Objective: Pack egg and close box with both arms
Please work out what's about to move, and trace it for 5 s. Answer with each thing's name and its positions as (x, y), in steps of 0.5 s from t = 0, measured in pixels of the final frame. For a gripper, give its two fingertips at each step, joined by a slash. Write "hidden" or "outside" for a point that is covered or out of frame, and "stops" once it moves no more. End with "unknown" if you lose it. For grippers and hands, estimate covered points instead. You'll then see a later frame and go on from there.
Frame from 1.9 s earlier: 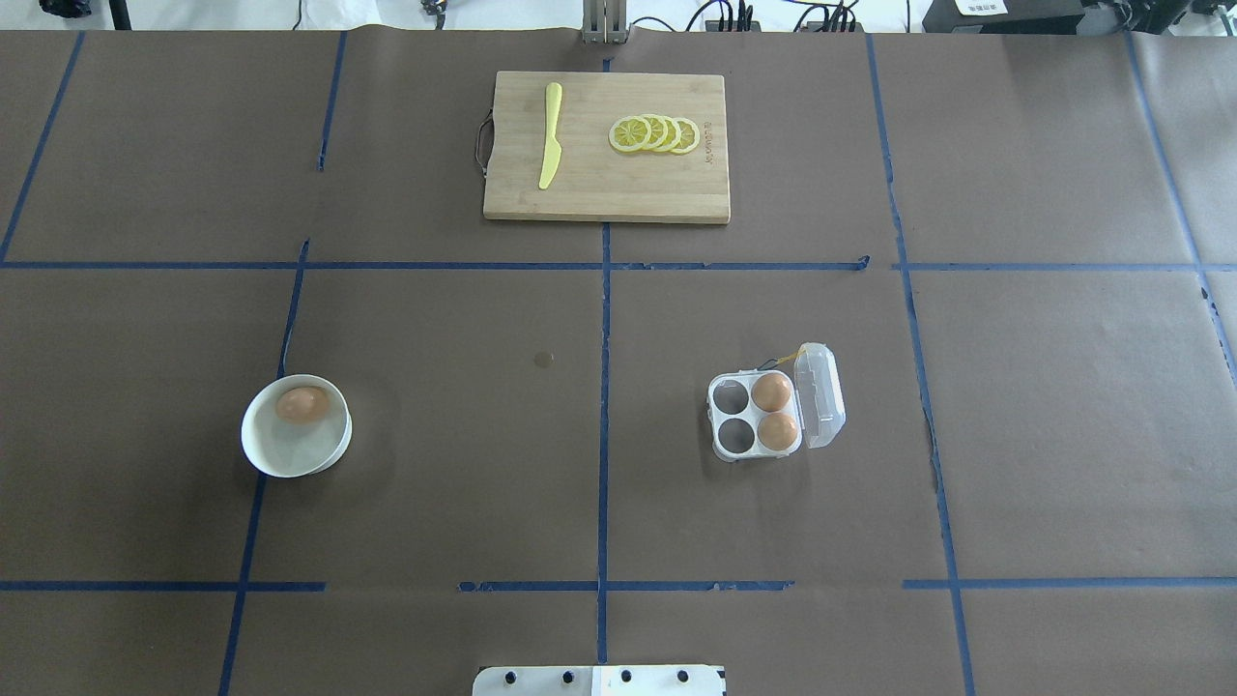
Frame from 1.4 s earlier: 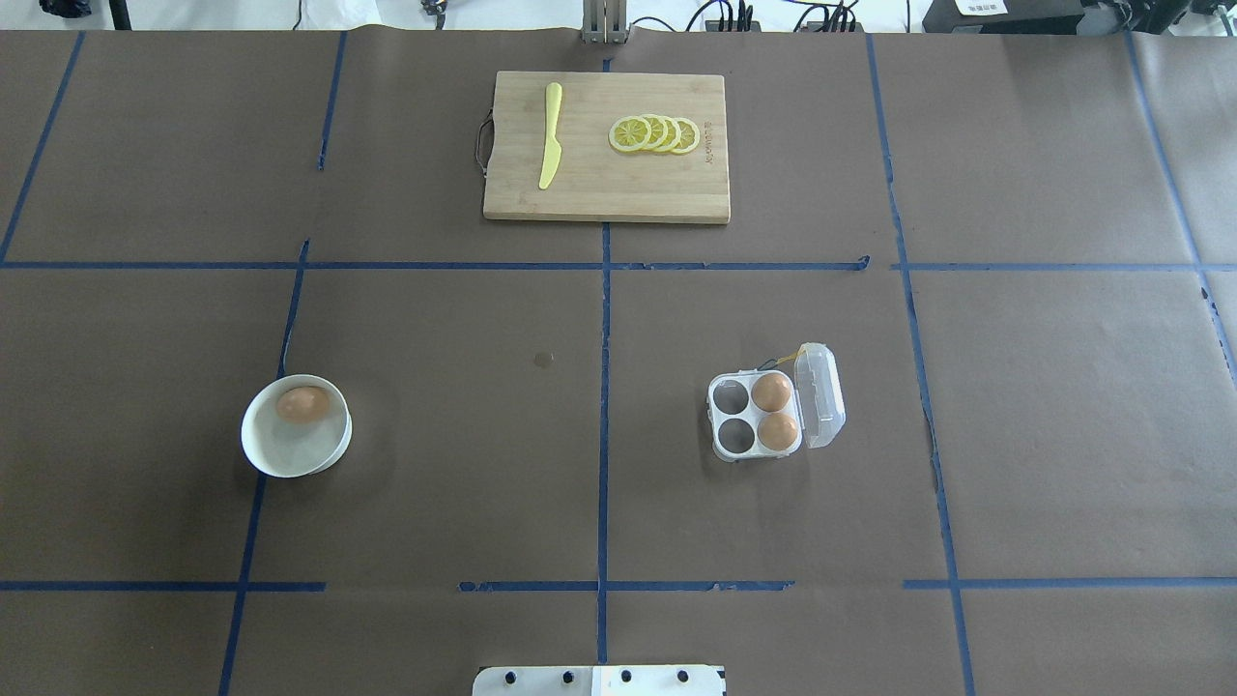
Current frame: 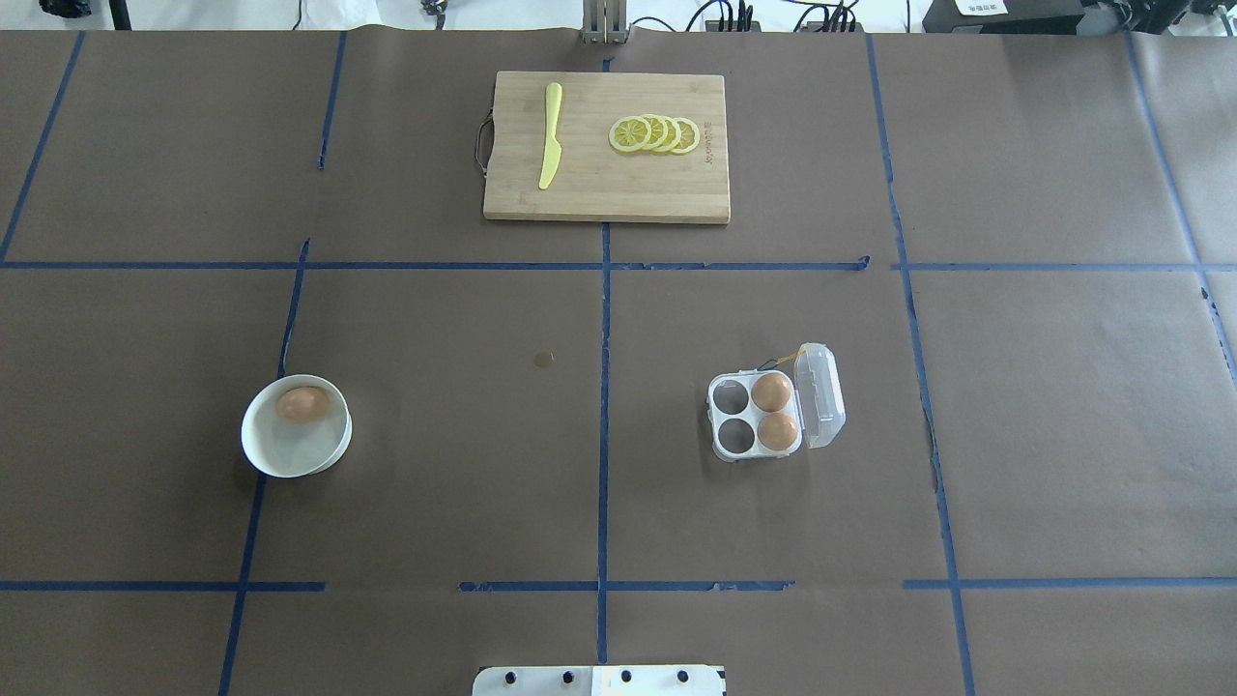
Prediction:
robot's left gripper: outside outside (77, 169)/(108, 234) (259, 287)/(287, 349) (299, 350)/(318, 399) (308, 379)/(324, 428) (304, 384)/(319, 432) (292, 390)/(305, 438) (295, 388)/(308, 434) (302, 383)/(316, 428) (306, 384)/(319, 427)

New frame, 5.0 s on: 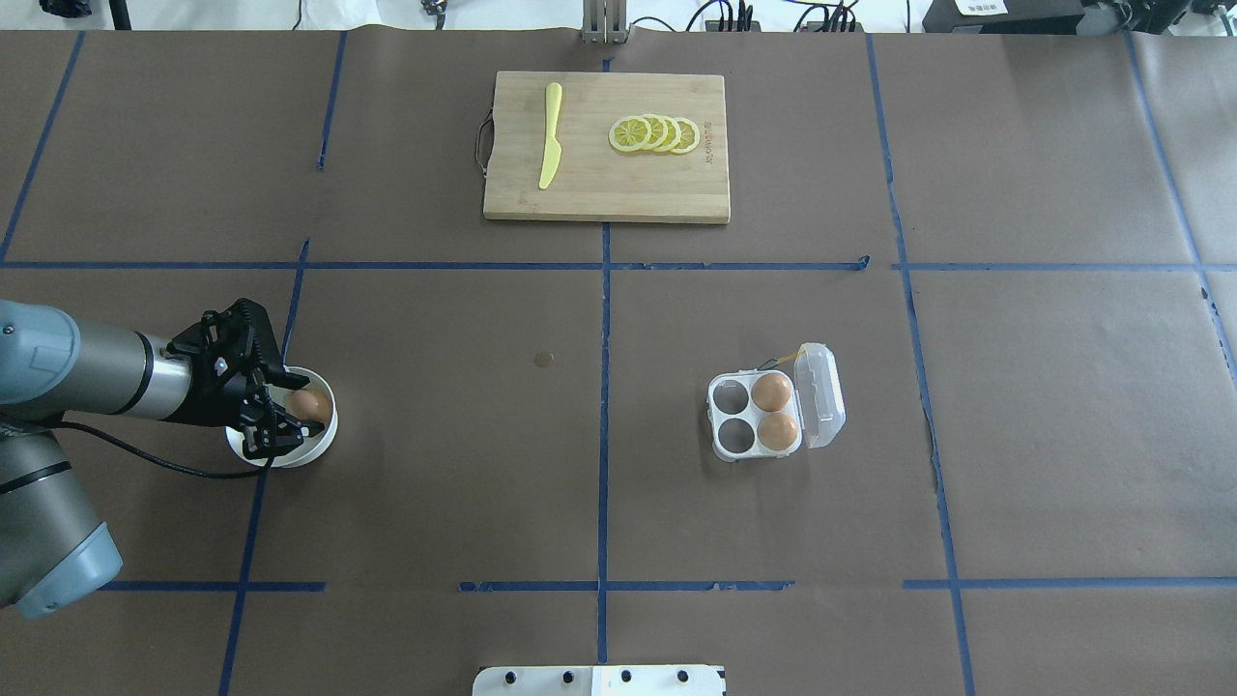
brown egg: (305, 406) (305, 408) (304, 411) (299, 412) (304, 404) (365, 371) (475, 347) (570, 365) (672, 400) (706, 411) (730, 415)
robot's left gripper: (306, 384)/(319, 427) (305, 387)/(318, 430) (308, 392)/(320, 431) (306, 394)/(316, 429) (300, 395)/(309, 433) (363, 353)/(375, 390) (481, 310)/(493, 348) (583, 344)/(596, 387) (675, 378)/(694, 419) (720, 405)/(742, 444) (721, 389)/(746, 425)

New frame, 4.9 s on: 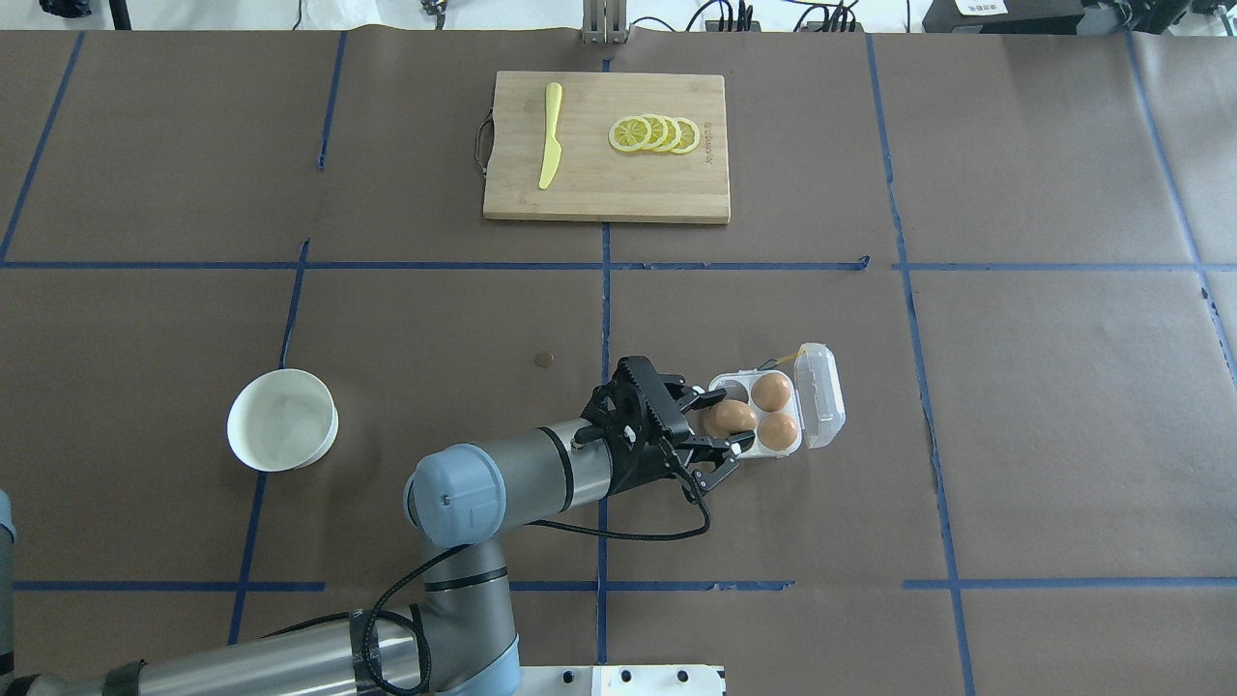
robot's left gripper: (724, 395)/(747, 432) (731, 385)/(757, 420) (736, 390)/(762, 424) (741, 394)/(766, 428) (736, 394)/(772, 441) (732, 391)/(780, 449) (722, 354)/(773, 411) (587, 310)/(640, 365) (384, 179)/(441, 238) (114, 125)/(186, 174) outside

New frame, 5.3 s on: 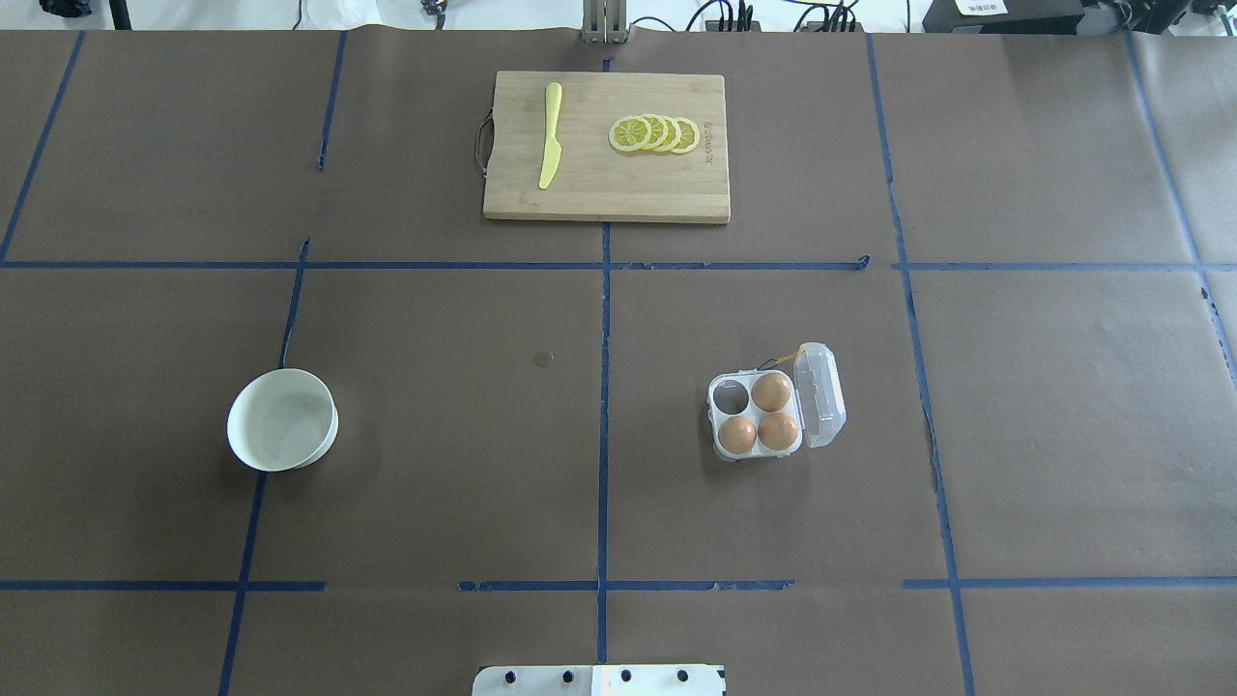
robot's right gripper: outside outside (1112, 322)/(1179, 312) (985, 371)/(1013, 368) (826, 374)/(826, 374) (796, 373)/(796, 373) (863, 345)/(863, 345) (1007, 307)/(1007, 307) (1216, 289)/(1223, 286) outside outside

